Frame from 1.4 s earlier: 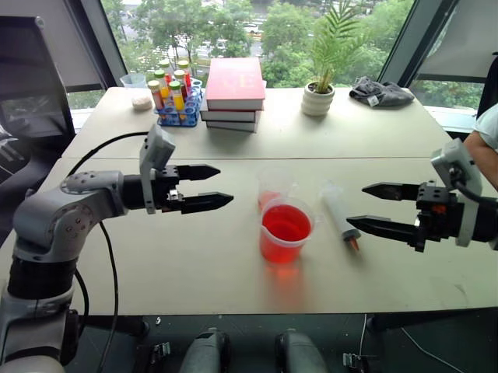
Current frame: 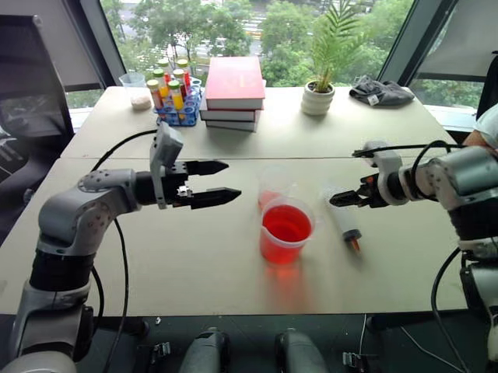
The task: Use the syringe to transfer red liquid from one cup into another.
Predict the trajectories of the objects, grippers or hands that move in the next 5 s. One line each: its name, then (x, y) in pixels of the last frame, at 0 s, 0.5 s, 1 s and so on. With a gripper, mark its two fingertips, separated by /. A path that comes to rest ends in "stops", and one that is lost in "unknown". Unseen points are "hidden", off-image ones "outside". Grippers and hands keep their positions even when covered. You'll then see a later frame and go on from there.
large clear syringe: (341, 213) (345, 203) (347, 164) (316, 127) (291, 164) (283, 182) (283, 185) (284, 185) (287, 184) (291, 179) (288, 175)
left gripper: (230, 166)/(242, 192) (229, 167)/(243, 194) (231, 164)/(244, 190) (244, 148)/(255, 175) (261, 127)/(270, 156) (266, 124)/(274, 153) (269, 123)/(276, 153) (285, 129)/(288, 150) (299, 137)/(299, 145) (302, 132)/(302, 136) (295, 115)/(296, 128)
right gripper: (329, 201)/(334, 197) (327, 200)/(333, 195) (328, 160)/(335, 154) (296, 122)/(316, 113) (273, 163)/(293, 150) (265, 181)/(285, 168) (265, 184)/(284, 171) (266, 185)/(285, 171) (269, 184)/(288, 170) stops

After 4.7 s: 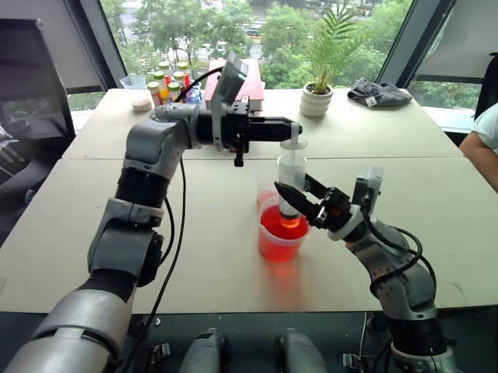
large clear syringe: (292, 176) (286, 174) (290, 151) (304, 98) (282, 127) (276, 140) (276, 141) (278, 142) (277, 148) (282, 138) (288, 124)
left gripper: (302, 127)/(302, 131) (290, 107)/(293, 126) (269, 95)/(276, 125) (235, 104)/(245, 129) (253, 101)/(264, 126) (276, 90)/(287, 110) (288, 99)/(289, 103) (289, 102)/(291, 106) (287, 113)/(289, 117) (272, 116)/(278, 128) (253, 118)/(263, 140)
right gripper: (274, 182)/(293, 169) (268, 182)/(287, 168) (270, 160)/(291, 146) (281, 110)/(306, 99) (266, 131)/(285, 121) (261, 145)/(279, 133) (261, 147)/(279, 134) (262, 146)/(281, 133) (262, 148)/(280, 134) (266, 135)/(285, 123) (272, 122)/(292, 111)

